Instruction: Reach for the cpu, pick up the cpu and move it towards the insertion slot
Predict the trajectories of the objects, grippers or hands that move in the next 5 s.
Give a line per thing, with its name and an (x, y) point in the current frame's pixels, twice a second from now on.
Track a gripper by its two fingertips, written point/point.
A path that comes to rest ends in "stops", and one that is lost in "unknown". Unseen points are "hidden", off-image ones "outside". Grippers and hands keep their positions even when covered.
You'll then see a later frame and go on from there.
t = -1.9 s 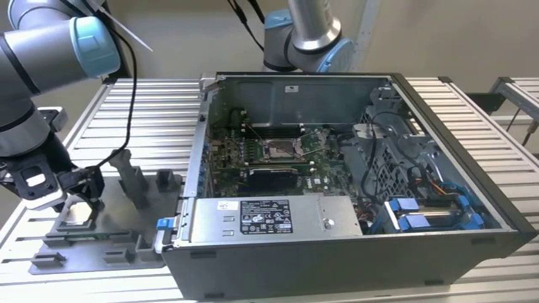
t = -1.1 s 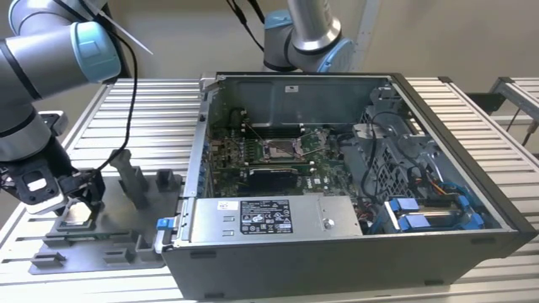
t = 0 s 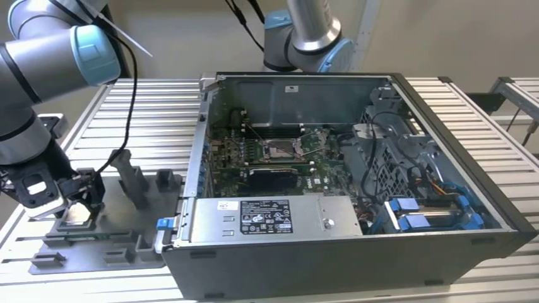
silver square CPU: (77, 214) (77, 214) (77, 214) (77, 214) (77, 213) (75, 211) (72, 207) (67, 201) (62, 196) (57, 190) (51, 183)
gripper: (100, 209)/(50, 213) (100, 210)/(50, 213) (100, 210)/(50, 213) (98, 211)/(53, 214) (79, 215)/(79, 215) (78, 215)/(78, 215) (74, 210)/(74, 210) (71, 206)/(71, 206) (68, 202)/(68, 202) (62, 195)/(62, 195) (55, 186)/(55, 186)

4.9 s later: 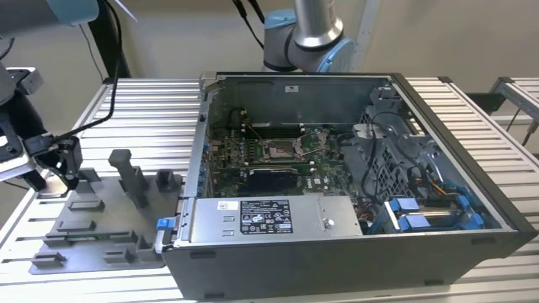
silver square CPU: (53, 185) (45, 176) (37, 167) (29, 158) (22, 149) (16, 142) (14, 139) (14, 137) (16, 137) (23, 137) (31, 137)
gripper: (57, 188)/(57, 188) (48, 177)/(48, 177) (41, 168)/(41, 168) (33, 158)/(33, 158) (26, 149)/(26, 149) (21, 143)/(21, 143) (17, 138)/(17, 138) (17, 138)/(17, 138) (20, 138)/(20, 138) (29, 138)/(29, 138) (37, 137)/(37, 137)

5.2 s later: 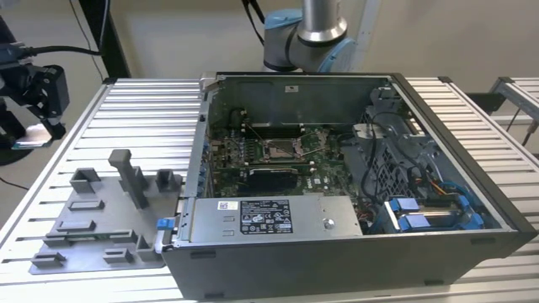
silver square CPU: (35, 136) (41, 135) (48, 133) (55, 131) (65, 130) (79, 130) (94, 129) (109, 129) (124, 128) (140, 128) (156, 128)
gripper: (40, 137)/(40, 137) (44, 136)/(44, 136) (45, 133)/(45, 133) (55, 132)/(55, 132) (68, 132)/(68, 132) (82, 132)/(82, 132) (97, 131)/(97, 131) (112, 131)/(112, 131) (128, 131)/(128, 131) (142, 130)/(142, 130) (158, 130)/(158, 130)

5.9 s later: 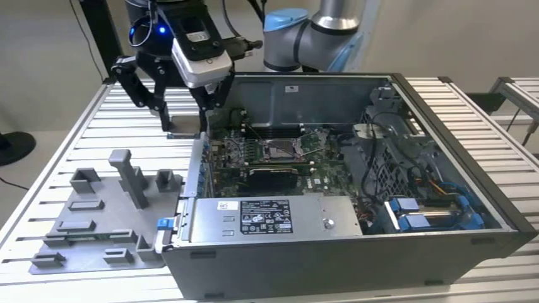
silver square CPU: (184, 127) (200, 126) (214, 125) (227, 125) (240, 124) (253, 124) (264, 123) (274, 122) (282, 121) (288, 119) (293, 116)
gripper: (184, 129)/(184, 129) (203, 129)/(203, 129) (215, 128)/(215, 128) (227, 128)/(227, 128) (240, 128)/(240, 128) (254, 127)/(254, 127) (265, 126)/(265, 126) (273, 125)/(273, 125) (281, 124)/(281, 124) (288, 122)/(288, 122) (293, 120)/(293, 120)

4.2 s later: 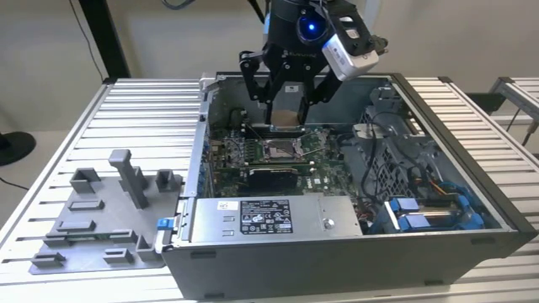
silver square CPU: (286, 120) (290, 117) (294, 116) (296, 114) (297, 114) (298, 114) (299, 114) (298, 113) (298, 111) (296, 108) (295, 104)
gripper: (284, 123)/(284, 123) (290, 121)/(290, 121) (294, 119)/(294, 119) (296, 117)/(296, 117) (298, 118)/(298, 118) (298, 118)/(298, 118) (298, 118)/(298, 118) (298, 117)/(298, 117) (297, 114)/(297, 114) (296, 111)/(296, 111) (295, 107)/(295, 107)

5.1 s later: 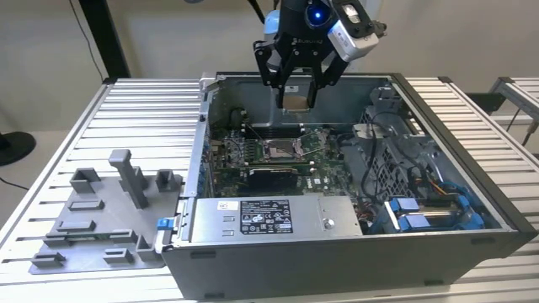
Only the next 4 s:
silver square CPU: (295, 104) (293, 99) (292, 96) (291, 94) (289, 91) (289, 88) stops
gripper: (295, 106)/(295, 106) (293, 101)/(293, 101) (292, 99)/(292, 99) (290, 97)/(290, 97) (289, 93)/(289, 93) (289, 91)/(289, 91) stops

